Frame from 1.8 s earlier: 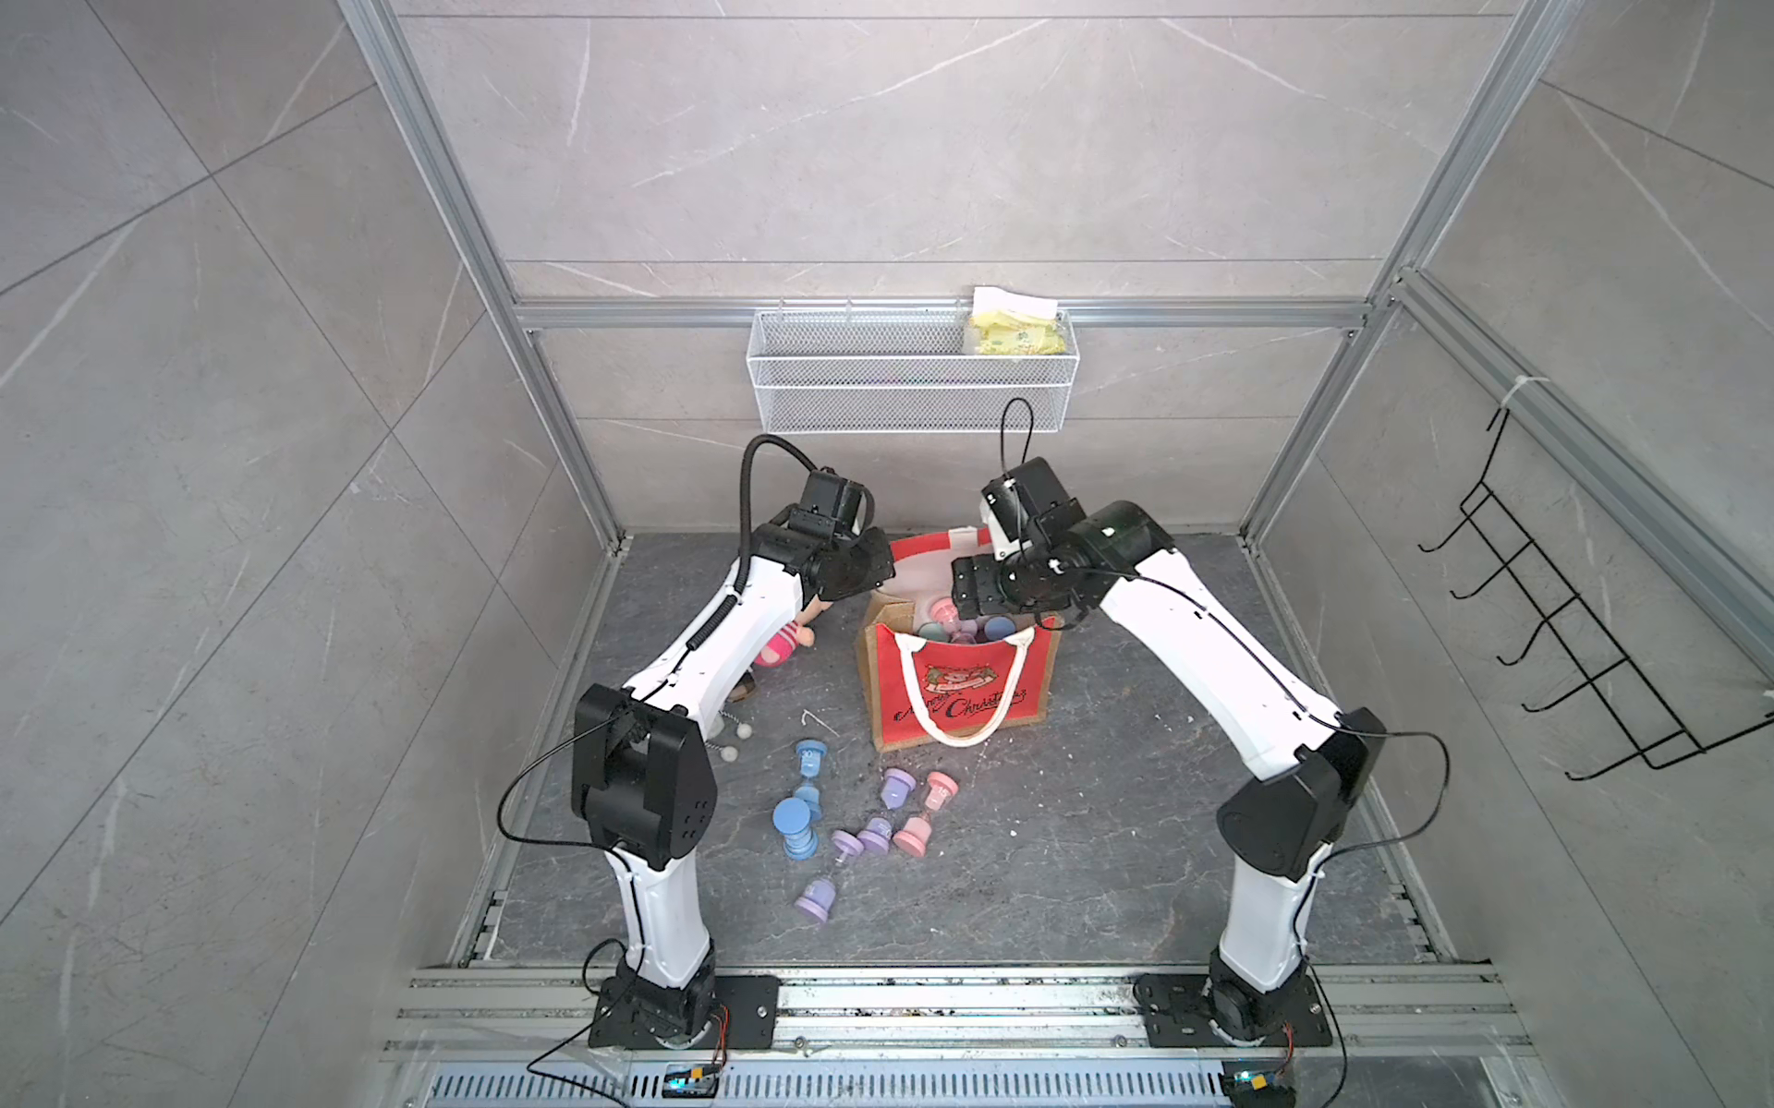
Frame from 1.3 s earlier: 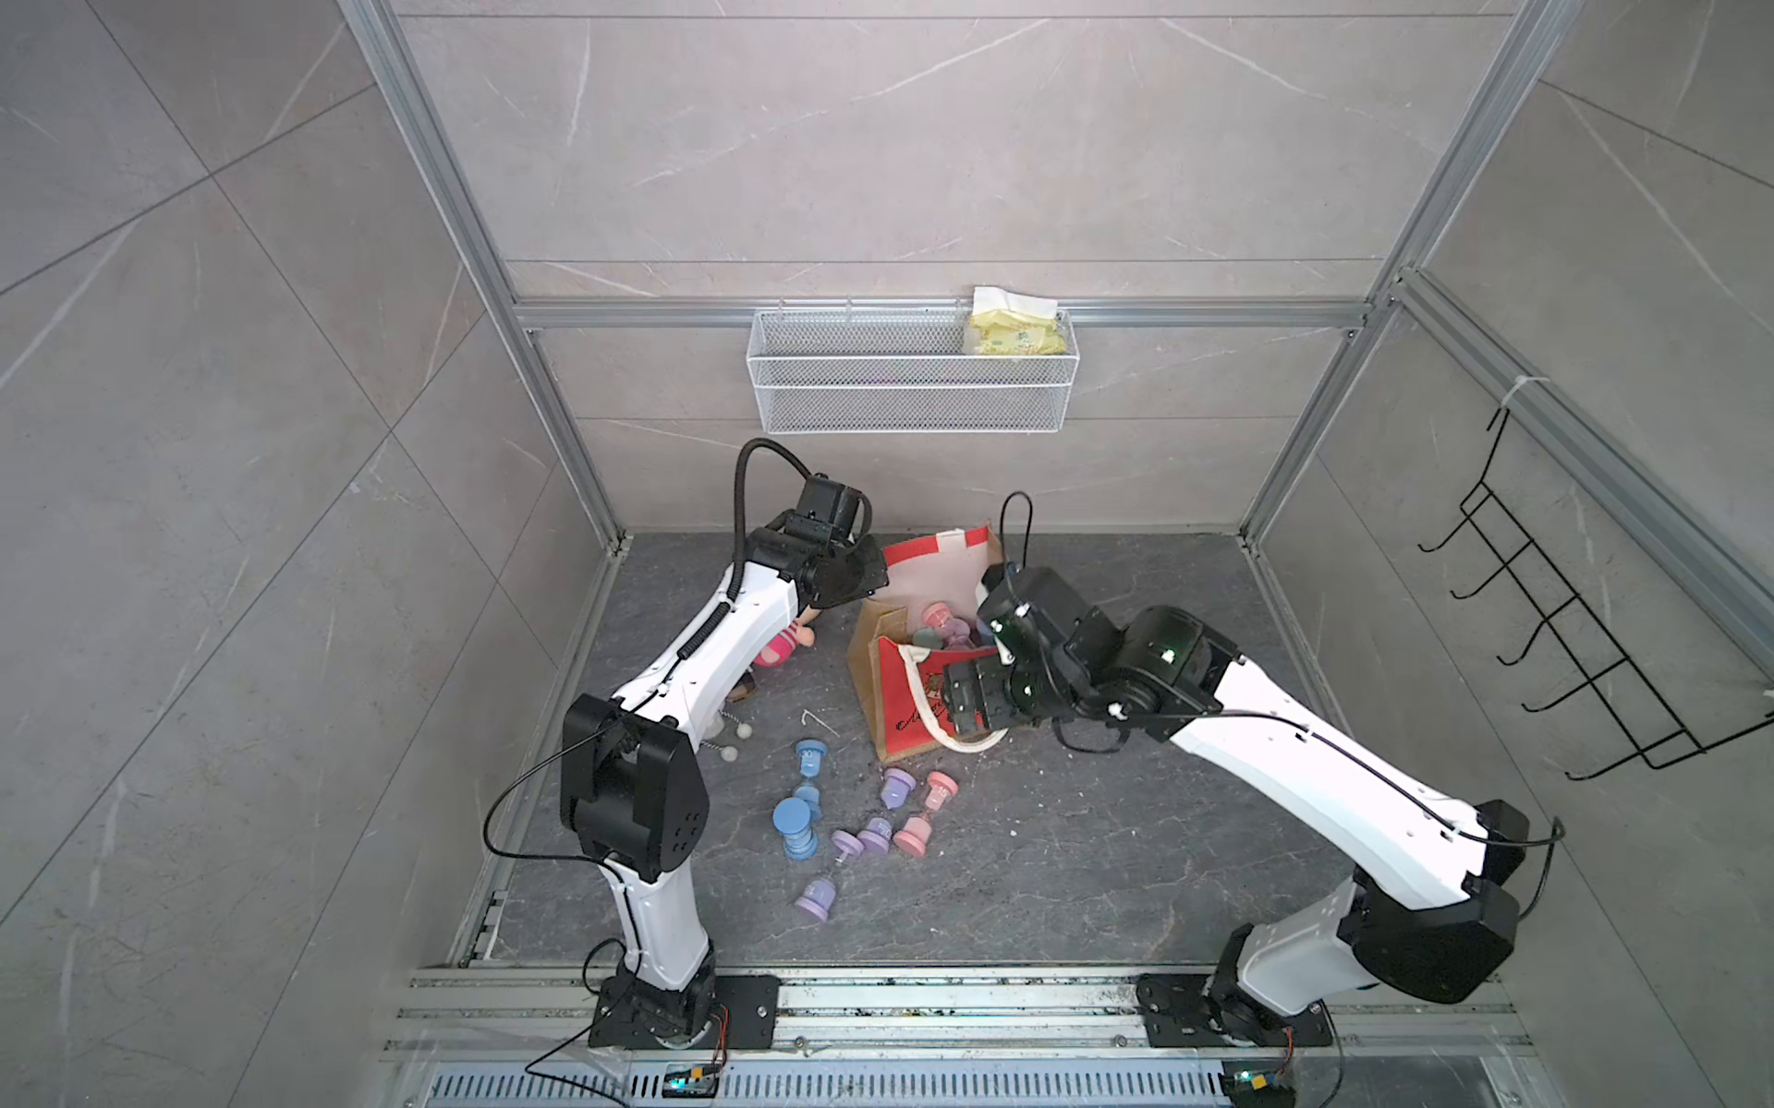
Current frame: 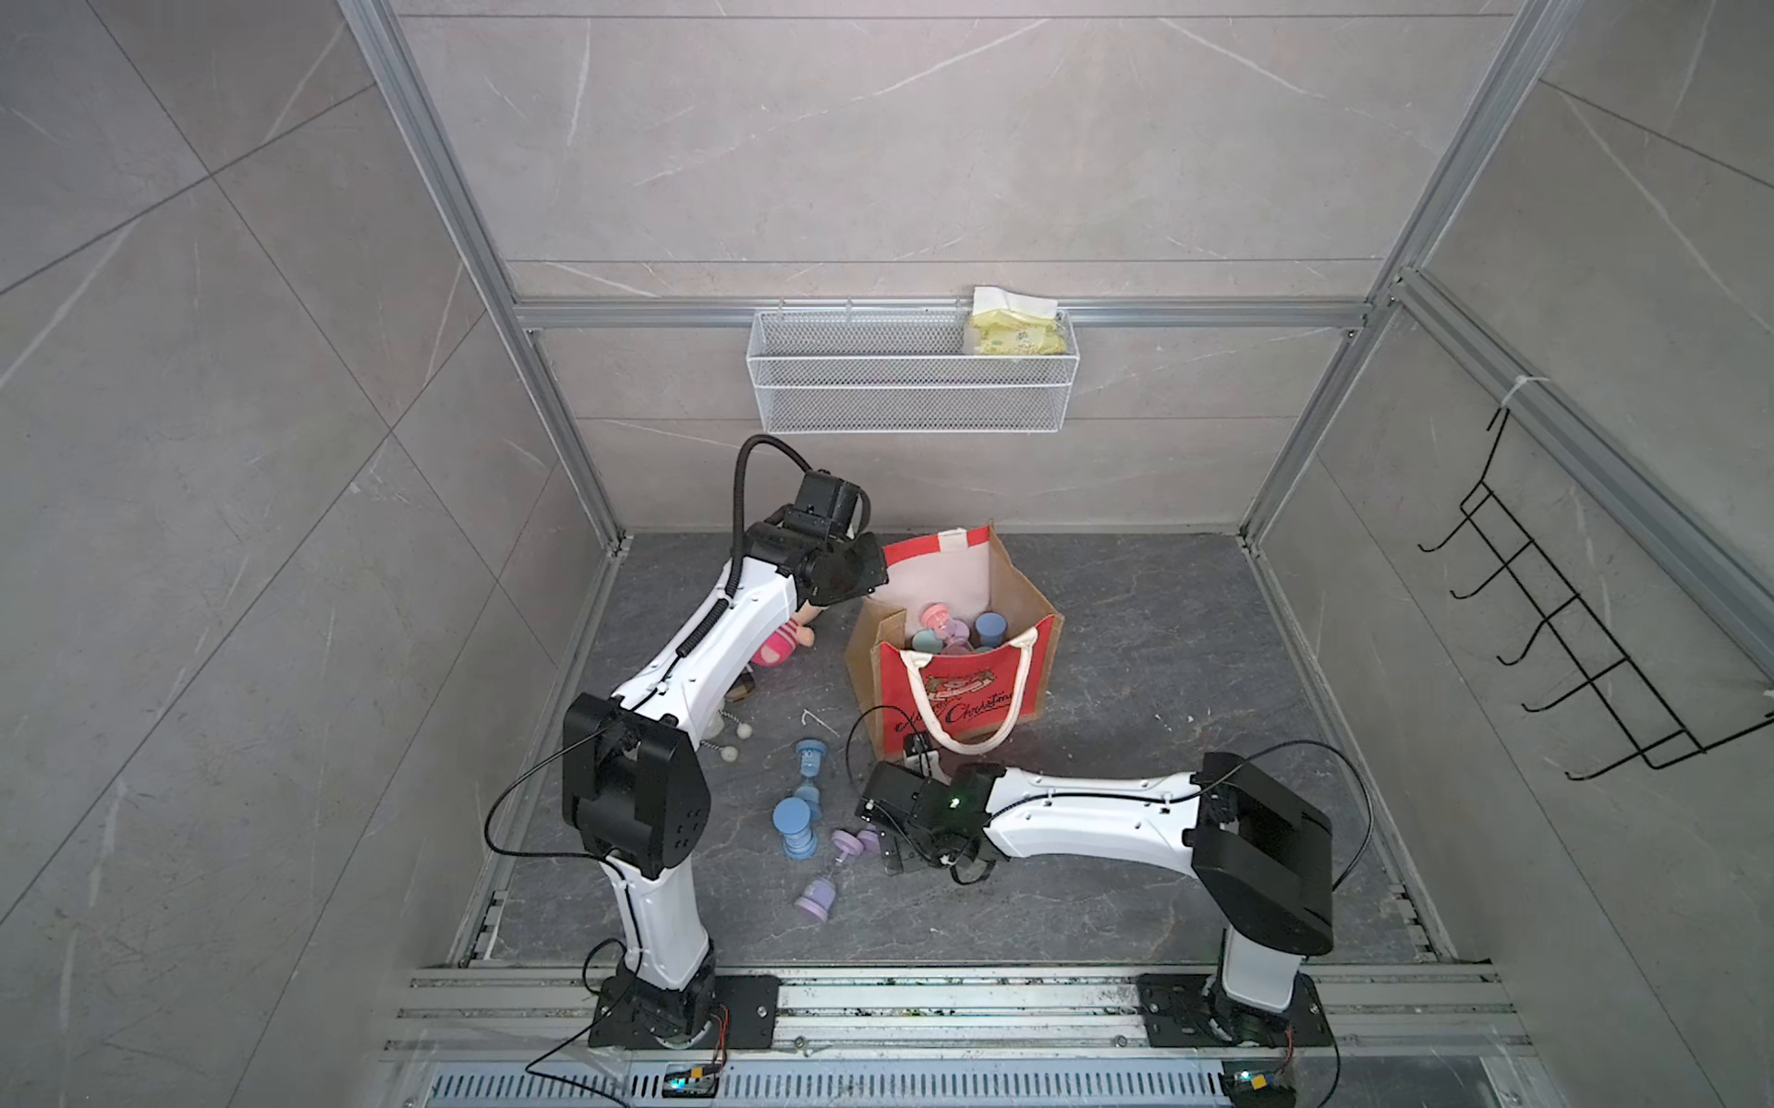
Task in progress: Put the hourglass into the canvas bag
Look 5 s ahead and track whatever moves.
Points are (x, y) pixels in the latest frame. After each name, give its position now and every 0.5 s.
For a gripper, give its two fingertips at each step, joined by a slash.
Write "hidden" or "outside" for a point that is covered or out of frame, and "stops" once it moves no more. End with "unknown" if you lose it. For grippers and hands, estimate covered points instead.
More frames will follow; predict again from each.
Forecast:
pink hourglass: hidden hidden hidden hidden hidden hidden hidden (956, 753) (975, 765) (970, 756) (985, 638)
robot's right gripper: (895, 842)/(962, 824) (894, 837)/(959, 821) (882, 820)/(950, 809) (906, 829)/(961, 823) (919, 832)/(956, 830) (931, 840)/(958, 839) (935, 829)/(962, 827) (936, 777)/(962, 774) (950, 767)/(976, 764) (946, 769)/(968, 764) (964, 654)/(990, 653)

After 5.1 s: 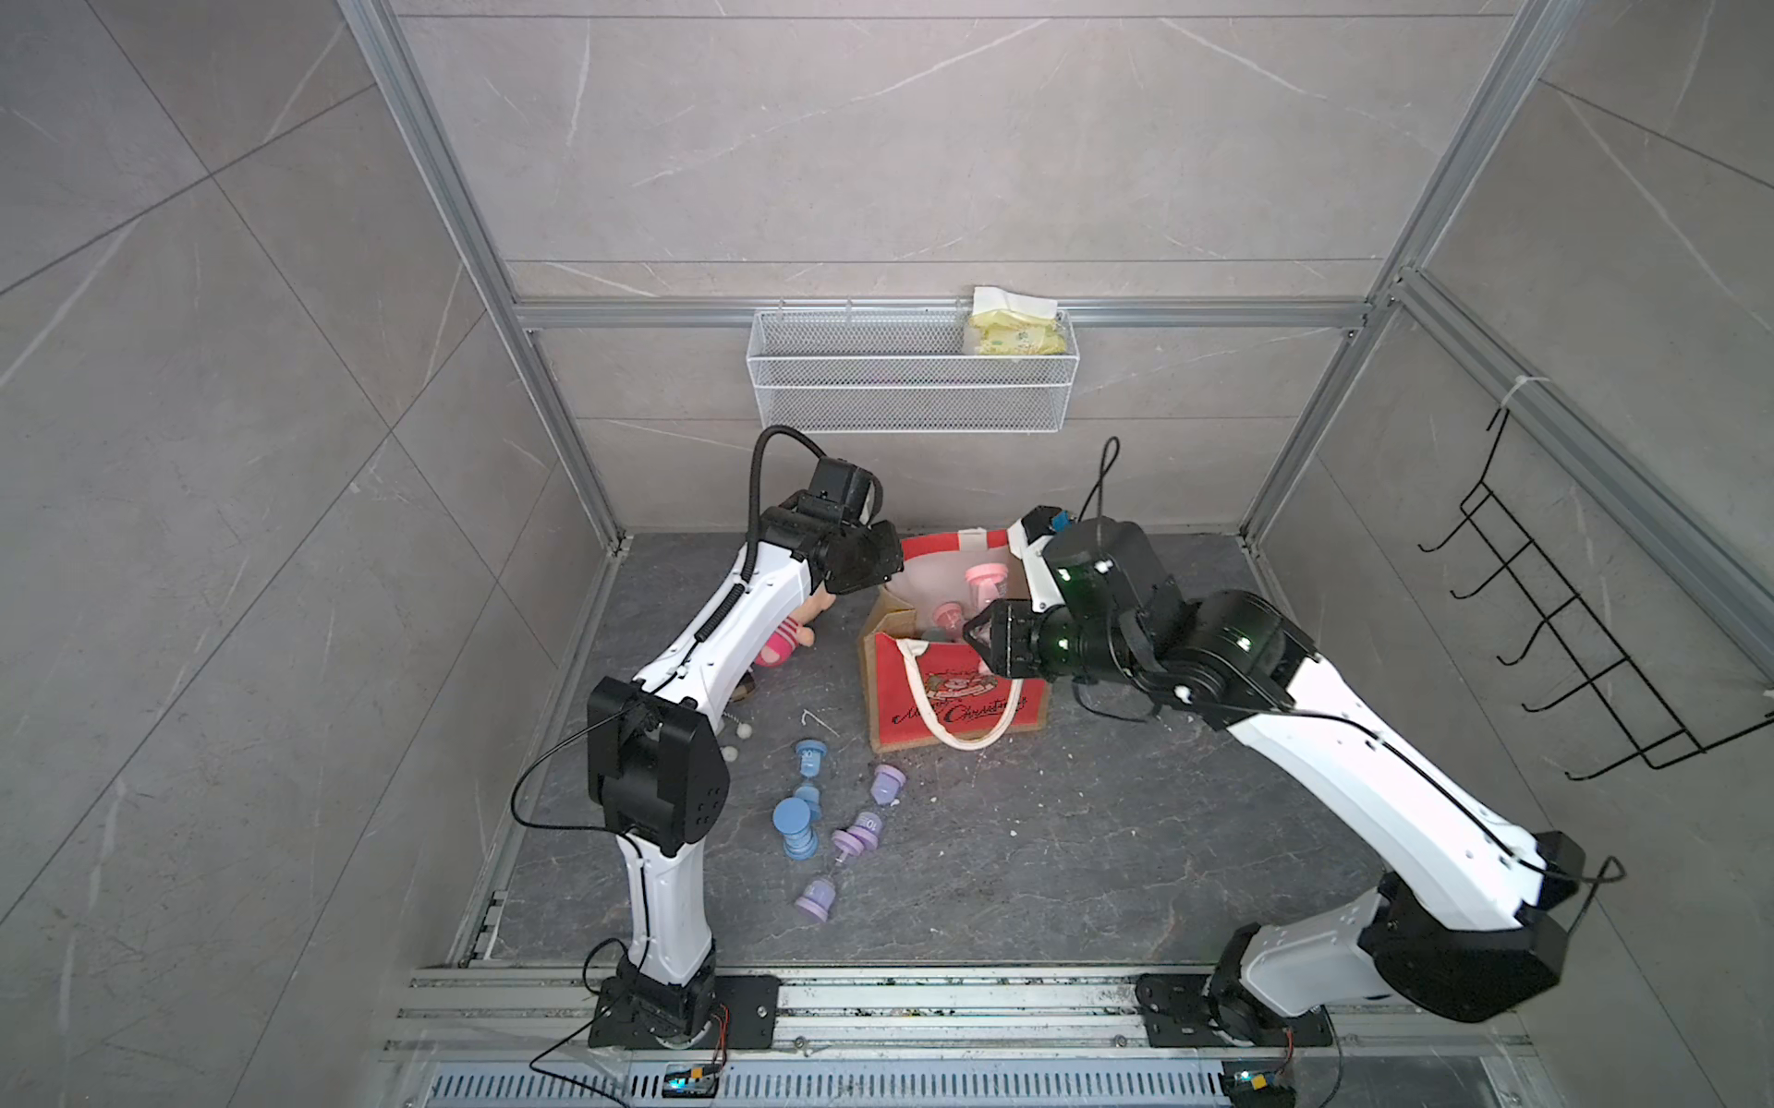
pink hourglass: (990, 609) (973, 593) (967, 626) hidden (959, 634) (962, 630) (948, 620) stops
robot's left gripper: (892, 568)/(895, 567) (895, 569)/(898, 568) (879, 579)/(883, 578) (879, 579)/(883, 578) (879, 579)/(883, 578) (876, 575)/(880, 574) (853, 573)/(857, 572) stops
robot's right gripper: (967, 633)/(994, 632) (962, 595)/(989, 595) (947, 624)/(971, 623) (943, 627)/(968, 625) (942, 619)/(984, 616) (954, 588)/(1016, 587) (910, 689)/(982, 667) (867, 823)/(941, 794) (847, 823)/(915, 807) (833, 818)/(895, 808) (849, 813)/(904, 808)

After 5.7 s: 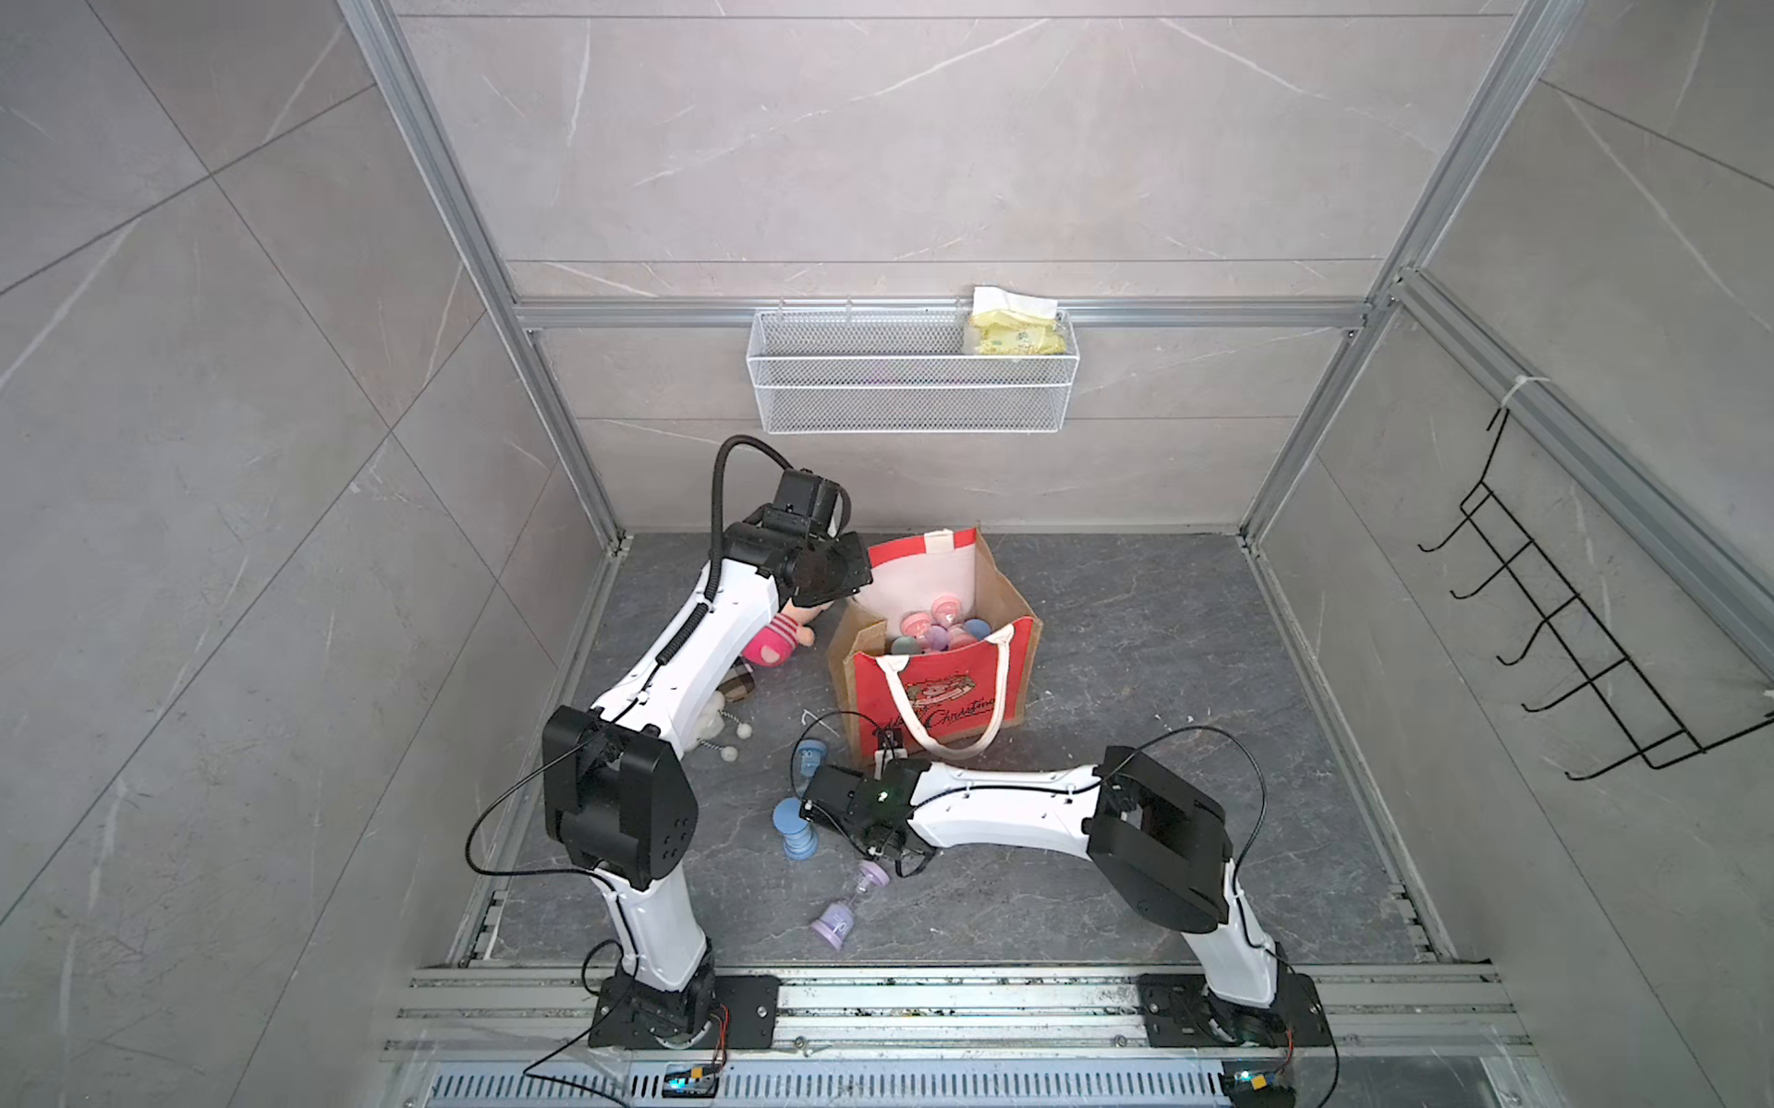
purple hourglass: hidden hidden hidden (895, 803) (894, 797) (919, 718) (938, 614) hidden hidden hidden (931, 634)
robot's right gripper: (879, 828)/(919, 824) (887, 824)/(913, 822) (905, 820)/(932, 818) (898, 816)/(925, 812) (872, 818)/(896, 812) (881, 768)/(905, 761) (920, 604)/(946, 605) (904, 600)/(929, 599) (908, 630)/(932, 628) (908, 630)/(933, 628) (909, 597)/(966, 593)

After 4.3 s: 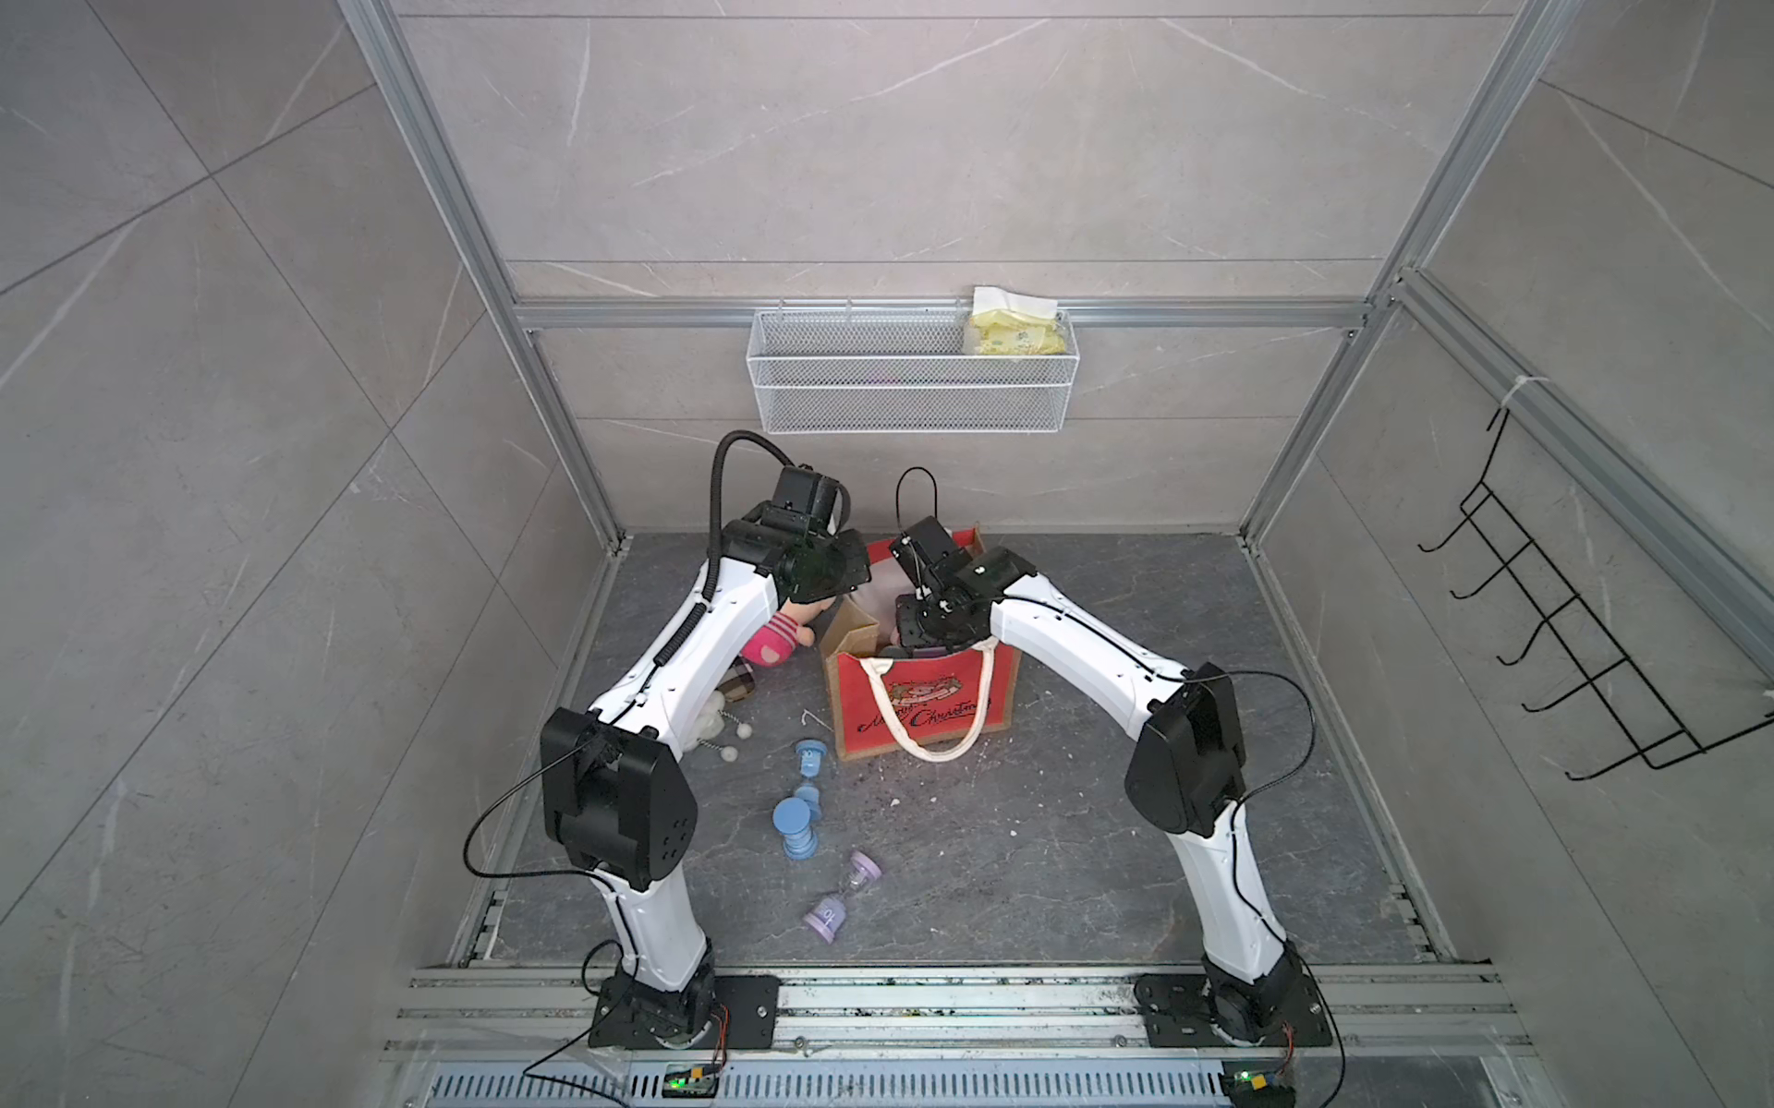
large blue hourglass: (795, 825) (795, 825) (795, 825) hidden hidden hidden hidden hidden (829, 759) (904, 650) (916, 614)
robot's left gripper: (853, 573)/(857, 572) (848, 574)/(862, 569) (825, 567)/(871, 551) (771, 572)/(838, 551) (695, 622)/(772, 595) (687, 633)/(766, 605) (686, 632)/(765, 605) (686, 632)/(765, 605) (688, 610)/(768, 581) (765, 615)/(824, 590) (815, 591)/(857, 571)
robot's right gripper: (909, 631)/(933, 628) (906, 616)/(951, 612) (900, 618)/(965, 607) (816, 798)/(883, 747) (773, 850)/(825, 806) (756, 834)/(797, 802) (773, 830)/(799, 809) (778, 824)/(801, 805) (802, 763)/(830, 746) (906, 630)/(935, 625) (914, 572)/(941, 572)

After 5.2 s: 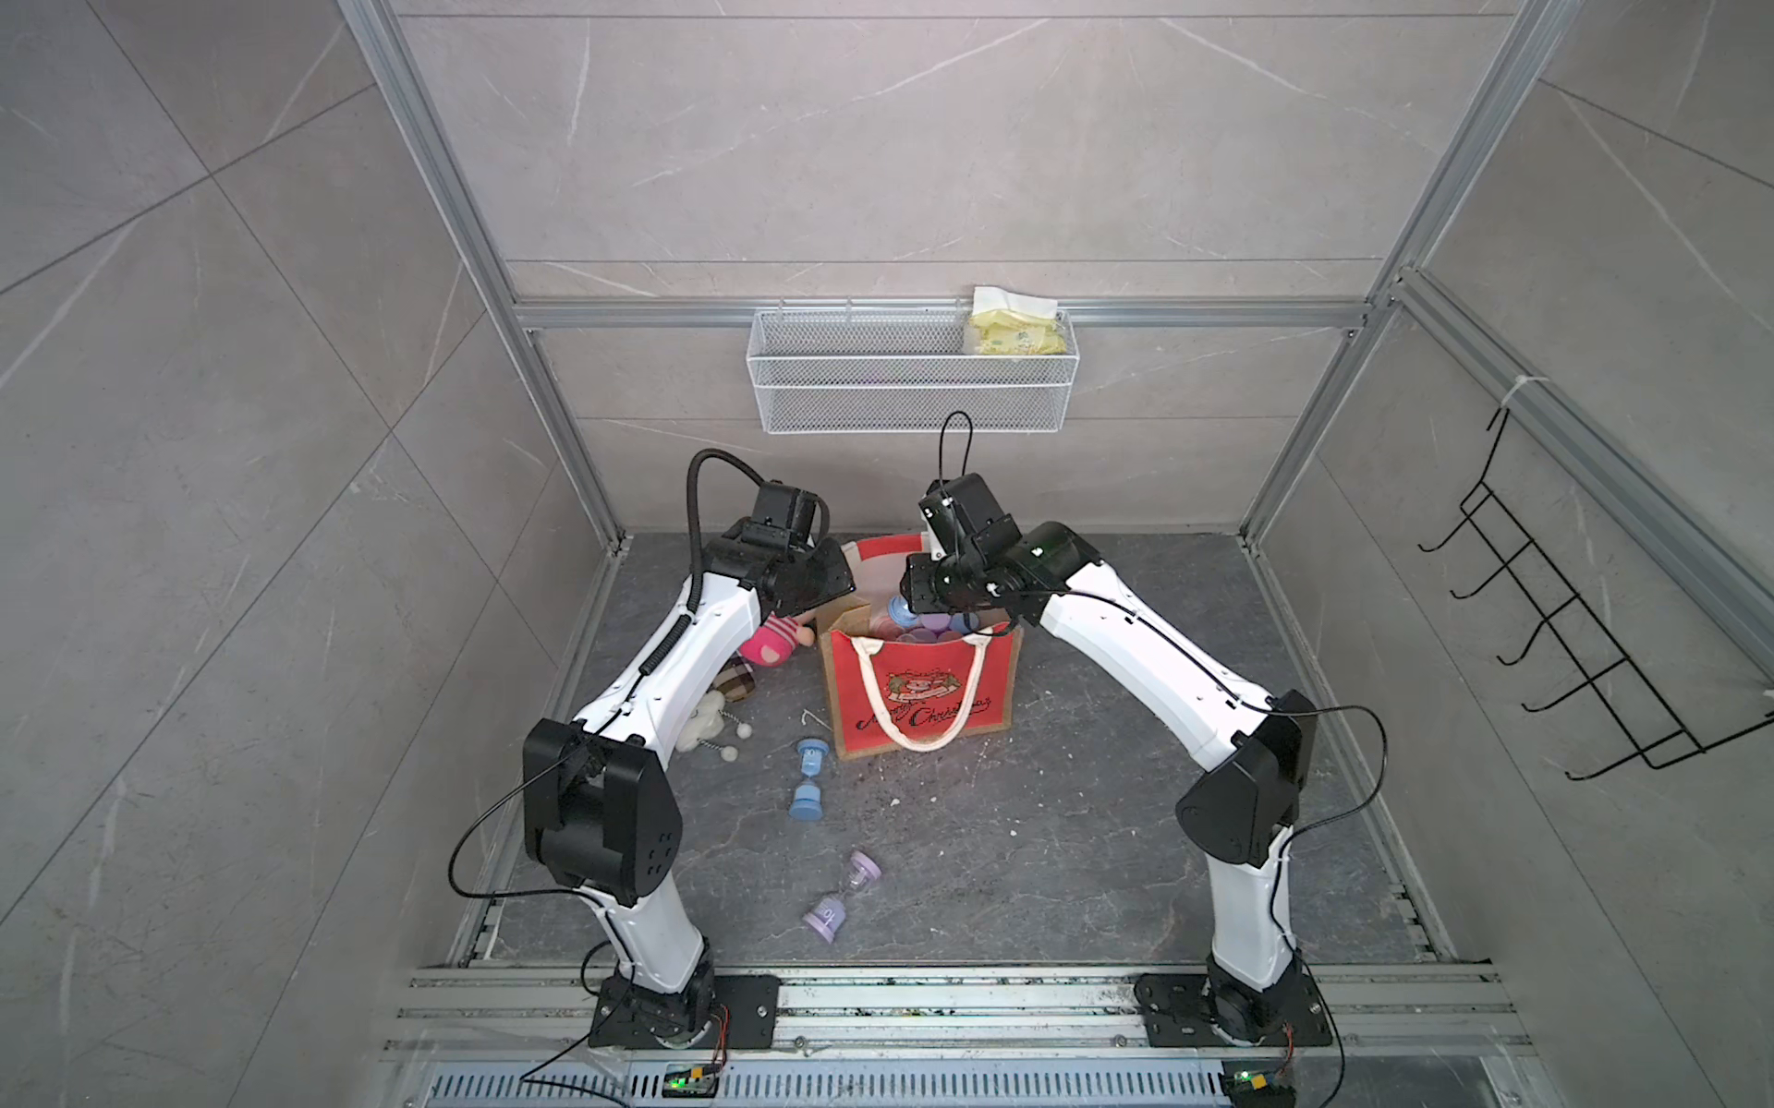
large blue hourglass: (912, 609) (884, 620) hidden (873, 623) stops
robot's right gripper: (903, 588)/(929, 587) (871, 616)/(894, 612) (863, 619)/(886, 616) (865, 605)/(914, 600) (886, 602)/(955, 589) (862, 824)/(935, 781) (816, 920)/(889, 884) (796, 938)/(869, 914) (802, 891)/(869, 873) (841, 877)/(892, 862) (841, 867)/(880, 858)

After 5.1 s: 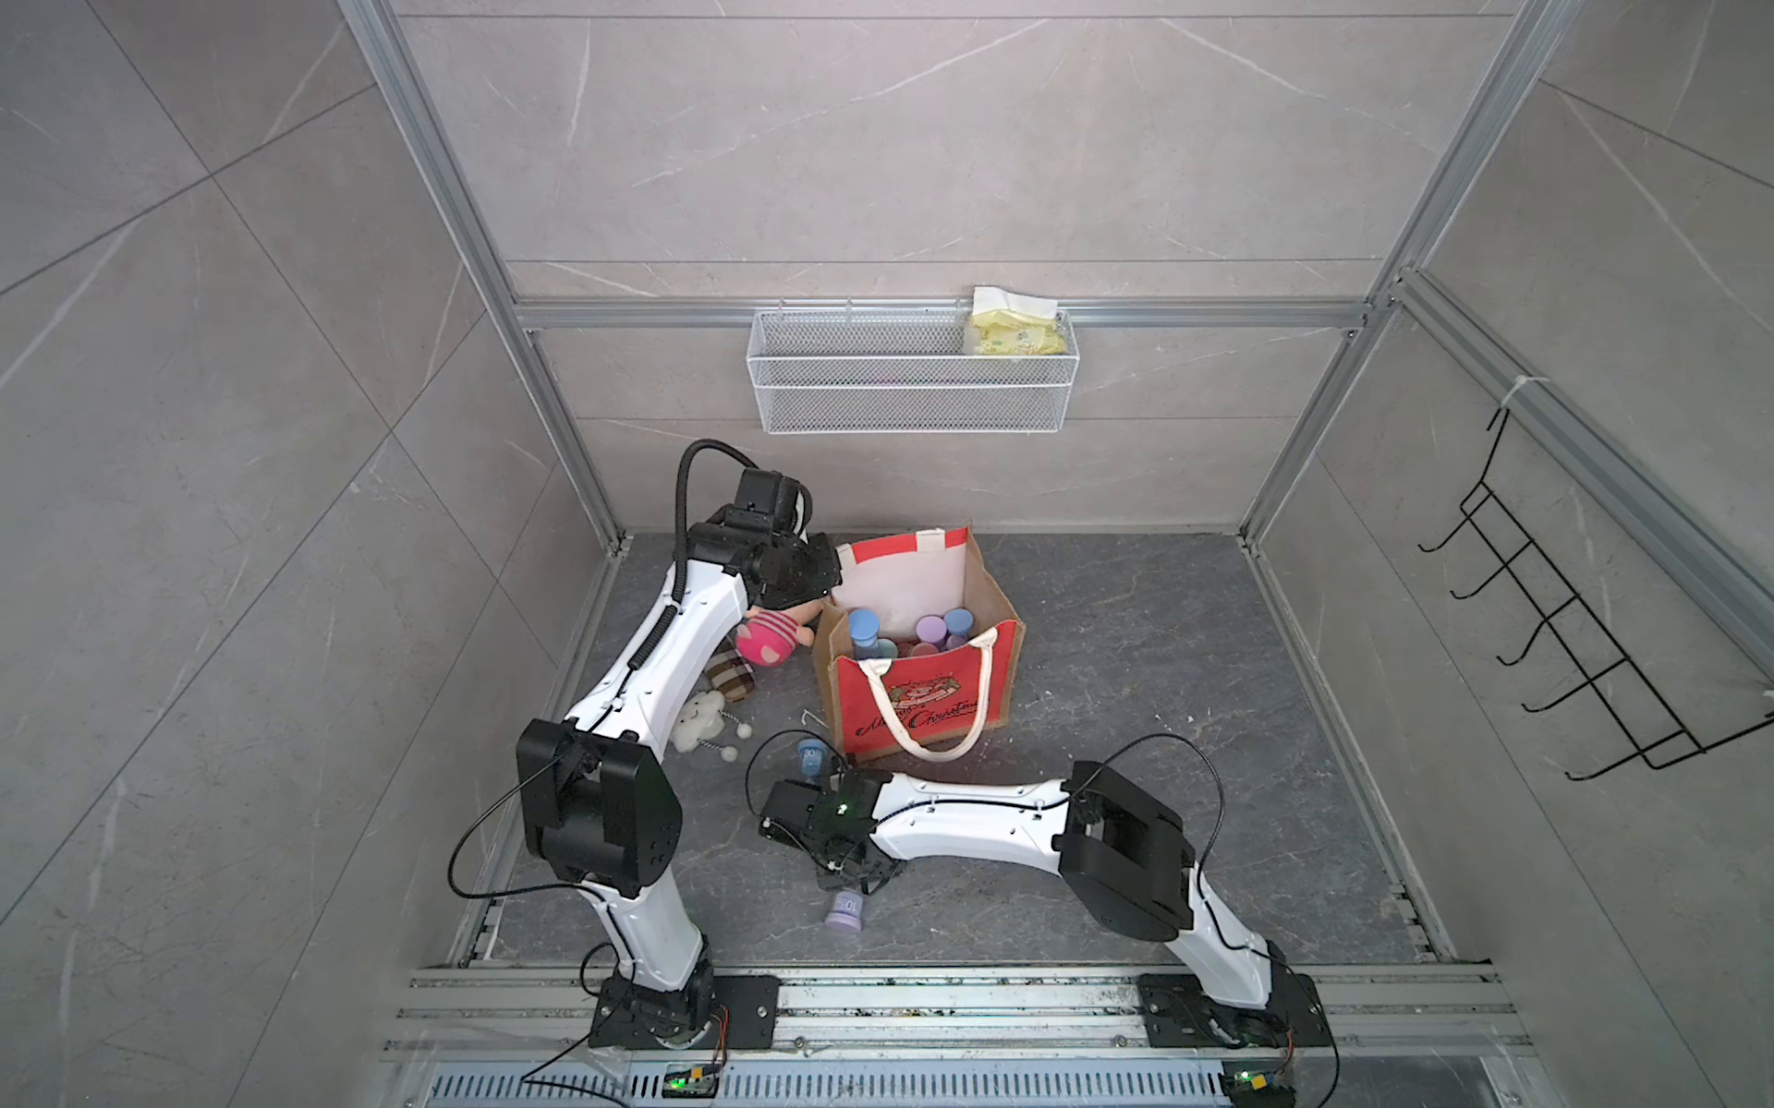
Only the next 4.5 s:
purple hourglass: (851, 886) (851, 877) (851, 864) (854, 857) (860, 852) (886, 838) (933, 801) (953, 746) (948, 639) (922, 578)
robot's right gripper: (843, 865)/(878, 857) (840, 851)/(874, 842) (839, 842)/(879, 832) (839, 841)/(883, 840) (845, 831)/(872, 832) (867, 817)/(894, 815) (909, 769)/(939, 765) (915, 706)/(946, 701) (936, 598)/(967, 598) (893, 529)/(920, 532)

